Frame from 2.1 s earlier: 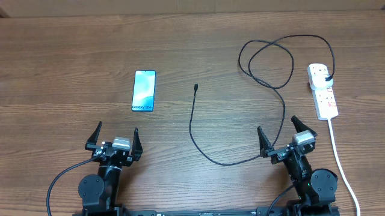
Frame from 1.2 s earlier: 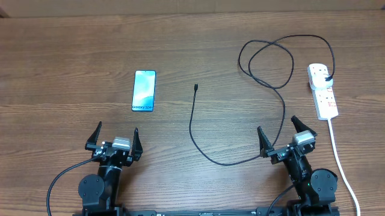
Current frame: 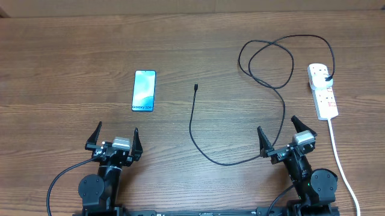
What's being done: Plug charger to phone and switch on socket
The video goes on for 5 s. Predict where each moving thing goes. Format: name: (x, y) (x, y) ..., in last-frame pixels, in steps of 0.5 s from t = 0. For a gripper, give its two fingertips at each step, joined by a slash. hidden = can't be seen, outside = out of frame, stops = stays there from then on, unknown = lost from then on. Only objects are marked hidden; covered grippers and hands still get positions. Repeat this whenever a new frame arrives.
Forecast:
robot's left gripper: (102, 123)/(135, 130) (102, 123)/(135, 129) (98, 123)/(132, 126) (96, 122)/(131, 124) (93, 107)/(128, 110) (96, 85)/(129, 86) (105, 68)/(135, 66) (126, 79)/(151, 76) (132, 89)/(157, 88) (131, 90)/(156, 91) (133, 91)/(156, 92)

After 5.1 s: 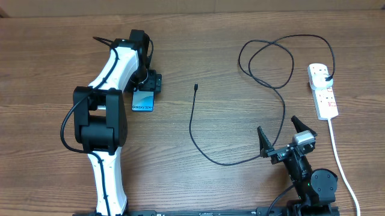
Galaxy phone with blue screen: (144, 91) (144, 91) (144, 91) (144, 85) (147, 69) (154, 54) (159, 53) (161, 54) (162, 52) (165, 51) (171, 49)
robot's left gripper: (133, 92)/(156, 92) (135, 93)/(156, 93) (136, 93)/(155, 93) (134, 95)/(154, 95) (139, 72)/(159, 69) (147, 58)/(167, 53) (152, 59)/(171, 50) (155, 60)/(173, 48) (156, 58)/(174, 47) (158, 57)/(176, 45) (169, 57)/(184, 41)
robot's right gripper: (260, 127)/(292, 117) (260, 127)/(292, 117) (260, 127)/(292, 117) (260, 127)/(292, 117) (260, 127)/(292, 117) (260, 127)/(291, 117) (260, 127)/(292, 117) (259, 128)/(288, 118) (258, 119)/(287, 109) (253, 94)/(281, 92) (244, 92)/(269, 92)

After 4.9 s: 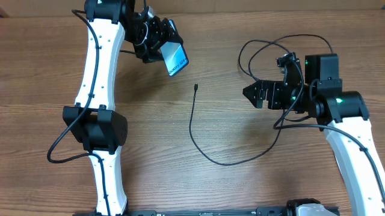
Galaxy phone with blue screen: (170, 49) (172, 50) (173, 51) (173, 52) (179, 50) (182, 49) (183, 49) (182, 49) (184, 54) (188, 62) (190, 64)
robot's left gripper: (167, 57)/(182, 42) (172, 60)/(186, 42) (172, 60)/(186, 42) (173, 63)/(185, 42) (181, 62)/(190, 39) (185, 61)/(192, 36) (185, 61)/(191, 36) (185, 61)/(191, 36) (180, 68)/(188, 45) (183, 74)/(193, 53) (185, 75)/(195, 54)
robot's right gripper: (245, 92)/(270, 93) (243, 90)/(268, 90) (241, 89)/(264, 89) (240, 80)/(262, 83) (246, 71)/(267, 84) (247, 74)/(266, 91) (247, 74)/(267, 92) (247, 74)/(267, 92) (247, 74)/(267, 92) (230, 66)/(248, 78) (210, 69)/(223, 75)

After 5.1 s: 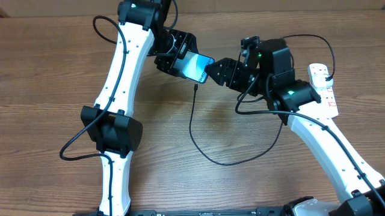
Galaxy phone with blue screen: (191, 64) (198, 70) (200, 71) (200, 71) (200, 71) (201, 71) (206, 70) (217, 67) (238, 50) (242, 27) (235, 21)
robot's left gripper: (186, 75)/(197, 54) (197, 80)/(208, 59) (198, 81)/(210, 60) (199, 81)/(210, 60) (199, 81)/(210, 60) (199, 81)/(210, 60) (199, 81)/(212, 58) (196, 83)/(214, 56) (205, 61)/(229, 41) (219, 41)/(234, 16) (228, 25)/(237, 5)
robot's right gripper: (207, 70)/(221, 75) (206, 71)/(218, 75) (206, 74)/(215, 78) (205, 71)/(213, 75) (206, 72)/(211, 75) (207, 73)/(210, 74) (208, 72)/(208, 72) (218, 72)/(218, 72) (250, 50)/(250, 50) (246, 27)/(246, 27) (237, 28)/(237, 28)

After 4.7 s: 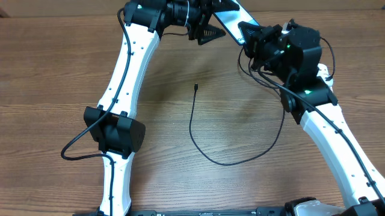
Galaxy phone with blue screen: (236, 21) (234, 21) (233, 19) (229, 20) (228, 19) (227, 19) (215, 34) (173, 47) (152, 41) (136, 37) (136, 37)
robot's left gripper: (225, 31)/(238, 6) (228, 24)/(236, 6) (224, 16)/(227, 7) (224, 16)/(227, 7) (225, 14)/(226, 11) (225, 13)/(225, 12) (209, 27)/(209, 26) (169, 39)/(169, 39) (145, 29)/(145, 29) (133, 27)/(133, 27) (133, 27)/(133, 27)
robot's right gripper: (241, 28)/(241, 28) (238, 27)/(238, 27) (238, 27)/(238, 27) (232, 28)/(232, 28) (232, 28)/(232, 28) (234, 23)/(231, 31) (226, 43)/(227, 53) (225, 60)/(239, 70) (220, 74)/(236, 80) (200, 78)/(213, 80) (191, 90)/(200, 91)

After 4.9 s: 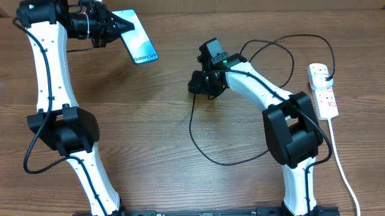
Galaxy phone with blue screen: (136, 37) (136, 38) (136, 40) (136, 41) (136, 41) (136, 41) (136, 41) (137, 43) (149, 46) (161, 49) (169, 50)
robot's left gripper: (133, 27)/(133, 27) (133, 28)/(133, 28) (133, 31)/(133, 31) (133, 31)/(133, 31) (133, 31)/(133, 31) (133, 31)/(133, 31) (133, 32)/(133, 31) (130, 37)/(130, 37) (139, 37)/(139, 36) (161, 40)/(161, 40) (169, 40)/(169, 40)
robot's right gripper: (192, 89)/(201, 90) (192, 89)/(200, 91) (192, 89)/(199, 90) (192, 89)/(199, 90) (193, 90)/(199, 92) (192, 89)/(198, 91) (196, 91)/(198, 92) (198, 93)/(198, 93) (198, 76)/(198, 76) (208, 76)/(208, 76) (218, 82)/(218, 82)

